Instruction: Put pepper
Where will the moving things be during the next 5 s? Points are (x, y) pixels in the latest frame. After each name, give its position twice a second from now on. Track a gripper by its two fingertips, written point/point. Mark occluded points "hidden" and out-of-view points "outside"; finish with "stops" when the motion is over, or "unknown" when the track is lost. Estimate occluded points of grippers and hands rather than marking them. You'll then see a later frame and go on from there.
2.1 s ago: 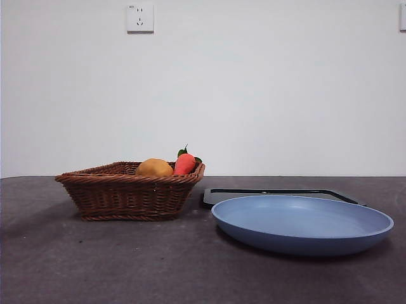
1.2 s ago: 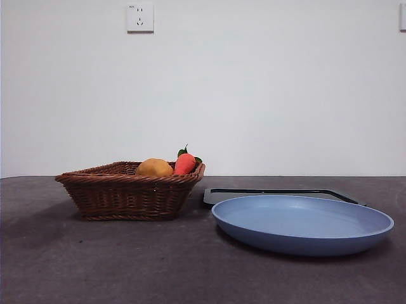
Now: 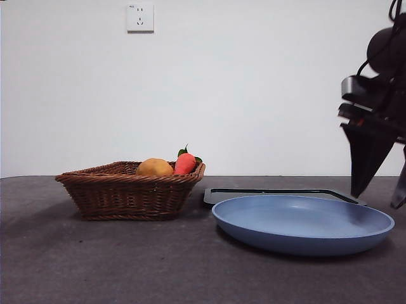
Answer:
blue plate: (303, 225) (303, 225) (301, 217) (311, 169) (334, 95) (339, 80) (339, 80) (339, 79) (338, 78) (321, 99) (281, 139)
green pepper: hidden hidden hidden hidden hidden hidden hidden hidden (141, 167) (160, 106) (234, 76)
left gripper: outside outside outside (43, 73)/(75, 58) (117, 144)/(155, 134) (130, 186)/(168, 183) (130, 195)/(165, 193) (131, 199)/(159, 199) (134, 174)/(157, 178) (152, 109)/(178, 113) (224, 80)/(257, 84)
right gripper: (355, 198)/(393, 207) (350, 218)/(380, 224) (356, 207)/(369, 210) (370, 148)/(378, 152) (397, 77)/(402, 84) (403, 61)/(405, 68) (403, 61)/(405, 68) (402, 61)/(405, 68) (401, 60)/(405, 67) (382, 85)/(389, 91) (341, 138)/(347, 142)

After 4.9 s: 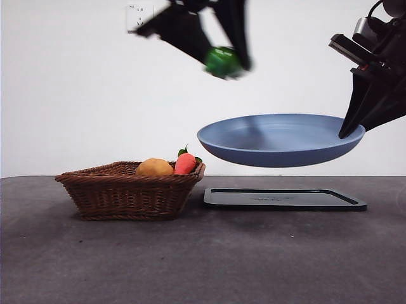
blue plate: (281, 140) (279, 137) (279, 136) (281, 143) (283, 161) (282, 182) (282, 191) stops
green pepper: (224, 63) (273, 128) (271, 127) (277, 136) (283, 156) (284, 178) (284, 187) stops
left gripper: (215, 67)/(248, 70) (260, 131)/(290, 137) (252, 109)/(283, 108) (235, 67)/(269, 57) outside outside outside outside outside outside outside
right gripper: (341, 138)/(347, 142) (340, 136)/(347, 141) (342, 134)/(349, 141) (341, 140)/(346, 148) (335, 158)/(339, 167) (331, 181)/(335, 189) (335, 143)/(352, 153) outside outside outside outside

